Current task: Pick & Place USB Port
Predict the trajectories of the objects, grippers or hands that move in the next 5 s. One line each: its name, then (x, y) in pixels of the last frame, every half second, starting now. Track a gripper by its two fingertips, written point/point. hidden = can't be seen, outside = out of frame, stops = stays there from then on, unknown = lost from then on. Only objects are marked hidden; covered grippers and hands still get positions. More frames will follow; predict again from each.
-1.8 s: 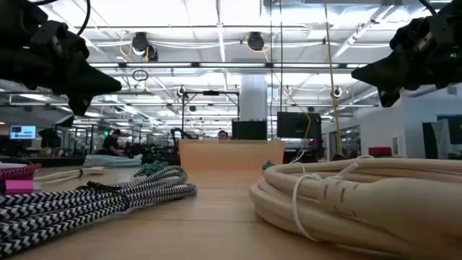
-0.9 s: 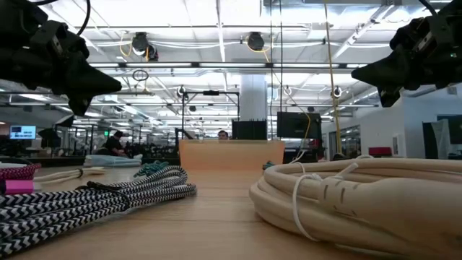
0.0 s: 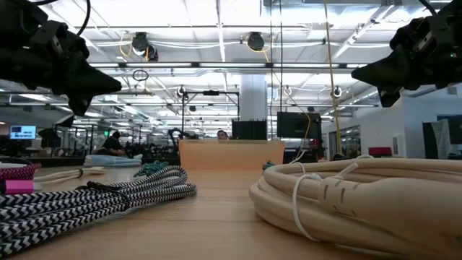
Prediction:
robot's left gripper: (123, 88)/(122, 86) (123, 88)/(122, 86) (124, 89)/(124, 87) (115, 25)/(114, 22) (119, 3)/(118, 0) outside (140, 18)/(141, 16) (139, 29)/(140, 28) (67, 67)/(67, 65) (19, 83)/(17, 82) outside
robot's right gripper: (354, 96)/(354, 96) (354, 93)/(354, 93) (350, 64)/(350, 64) (357, 63)/(357, 63) (361, 67)/(361, 67) (359, 53)/(359, 54) outside/(358, 8) outside outside outside outside/(322, 10)

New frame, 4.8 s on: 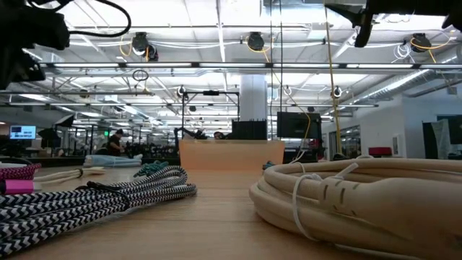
robot's left gripper: outside outside outside (13, 138)/(8, 137) outside outside outside outside outside outside outside
robot's right gripper: outside/(325, 4) outside/(319, 14) (318, 4)/(318, 20) (318, 4)/(318, 21) (317, 9)/(317, 25) (317, 13)/(317, 29) stops

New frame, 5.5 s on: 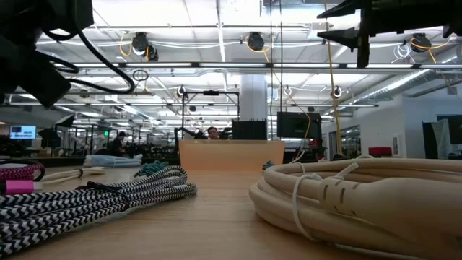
robot's right gripper: (316, 19)/(317, 34) (316, 22)/(317, 38) (316, 22)/(317, 38) (316, 22)/(317, 38) (316, 22)/(317, 38) (316, 23)/(317, 38) (316, 23)/(317, 39) (316, 25)/(317, 40) (316, 28)/(317, 43) (316, 28)/(317, 43) (316, 33)/(317, 48)

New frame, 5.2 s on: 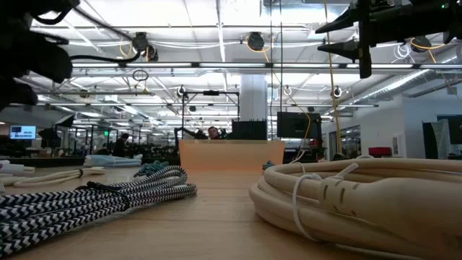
white coiled USB cable: (10, 170) (10, 170) (10, 170) (10, 170) (10, 170) (10, 170) (11, 170) (16, 171) (32, 155) (88, 98) (182, 69)
robot's left gripper: outside outside outside outside outside outside outside outside (10, 170)/(9, 170) (63, 114)/(64, 113) (175, 86)/(177, 84)

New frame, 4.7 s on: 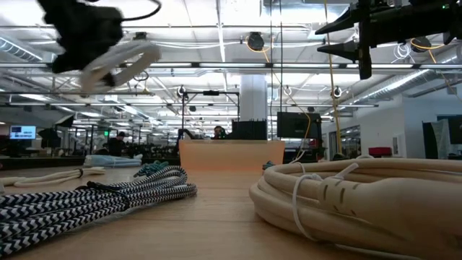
white coiled USB cable: (120, 66) (213, 74) (254, 96) (247, 123) (248, 136) (247, 142) (245, 144) (245, 149) stops
robot's left gripper: (113, 90)/(115, 88) (202, 91)/(204, 89) (239, 112)/(241, 111) (231, 133)/(233, 132) (231, 146)/(234, 145) (232, 154)/(234, 153) (231, 155)/(233, 154) (227, 156)/(235, 153) (257, 112)/(258, 111) (266, 129)/(266, 129) (262, 139)/(262, 139)

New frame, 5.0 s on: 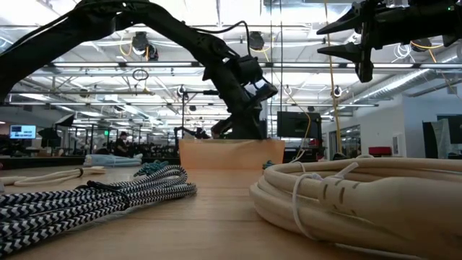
robot's left gripper: (262, 139)/(262, 139) (255, 147)/(255, 147) (252, 150)/(252, 150) (252, 145)/(252, 145) (254, 140)/(254, 140) (255, 141)/(255, 141) (255, 144)/(255, 144) (255, 151)/(255, 151) (257, 149)/(257, 149) (245, 135)/(245, 135) (212, 155)/(212, 155)

